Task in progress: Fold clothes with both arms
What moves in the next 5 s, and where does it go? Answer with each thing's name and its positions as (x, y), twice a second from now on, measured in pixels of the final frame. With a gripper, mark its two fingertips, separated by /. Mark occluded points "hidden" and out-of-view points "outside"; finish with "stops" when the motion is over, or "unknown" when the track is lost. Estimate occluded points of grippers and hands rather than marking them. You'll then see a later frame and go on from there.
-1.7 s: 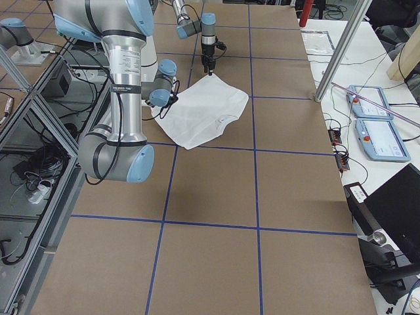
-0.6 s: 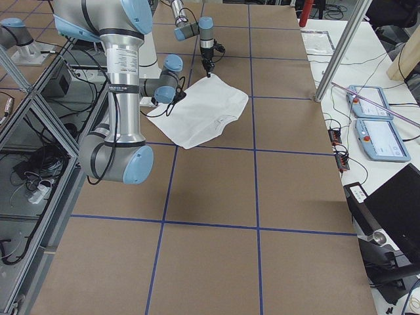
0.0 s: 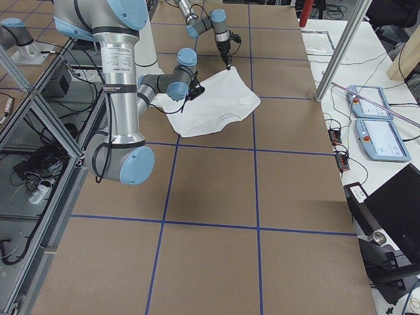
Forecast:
white shirt: (210, 103) (222, 100) (235, 97) (238, 96) stops
robot's left gripper: (231, 70)/(231, 70) (262, 69)/(262, 69) (274, 72)/(274, 72) (269, 65)/(272, 66) (267, 63)/(270, 64) (267, 62)/(270, 63) (261, 59)/(264, 60) (247, 58)/(250, 59) (230, 64)/(233, 65) (217, 69)/(220, 71) (202, 71)/(206, 73)
robot's right gripper: (191, 92)/(178, 101) (210, 92)/(198, 102) (211, 95)/(199, 106) (204, 99)/(193, 108) (202, 100)/(189, 107) (200, 103)/(188, 109) (199, 103)/(189, 109) (199, 104)/(190, 109) (198, 104)/(191, 108) (196, 106)/(195, 106) (195, 103)/(195, 103)

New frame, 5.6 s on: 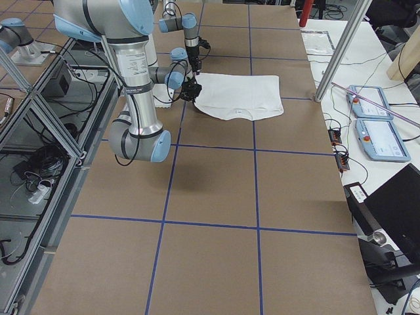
white shirt: (238, 96) (238, 96) (232, 95) (221, 92) (225, 92) (231, 93) (235, 93) (238, 93) stops
robot's left gripper: (194, 72)/(199, 75) (197, 74)/(198, 74) (195, 71)/(195, 71) (180, 60)/(180, 60) (192, 52)/(192, 52) (220, 51)/(220, 51) (240, 56)/(240, 56) (249, 60)/(249, 61) (255, 58)/(257, 59) (262, 47)/(264, 50) (260, 27)/(259, 30)
robot's right gripper: (195, 104)/(194, 104) (194, 103)/(194, 104) (194, 102)/(193, 102) (182, 97)/(182, 97) (194, 87)/(194, 87) (225, 86)/(224, 86) (244, 90)/(244, 90) (253, 91)/(252, 92) (266, 91)/(258, 97) (277, 104)/(267, 115) (278, 136)/(273, 151)

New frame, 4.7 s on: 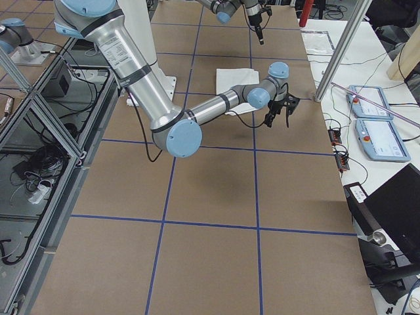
robot's left gripper: (261, 41)/(262, 43) (258, 15)/(256, 18) (250, 2)/(246, 5) outside/(241, 4) outside/(241, 2) outside outside outside stops
robot's right gripper: (278, 117)/(270, 129) (275, 156)/(273, 173) (259, 193)/(261, 215) (246, 207)/(249, 231) (240, 210)/(243, 234) (243, 205)/(245, 228) (244, 201)/(245, 225) (243, 197)/(245, 221) (242, 196)/(245, 220) (239, 194)/(243, 216) (236, 194)/(239, 216)

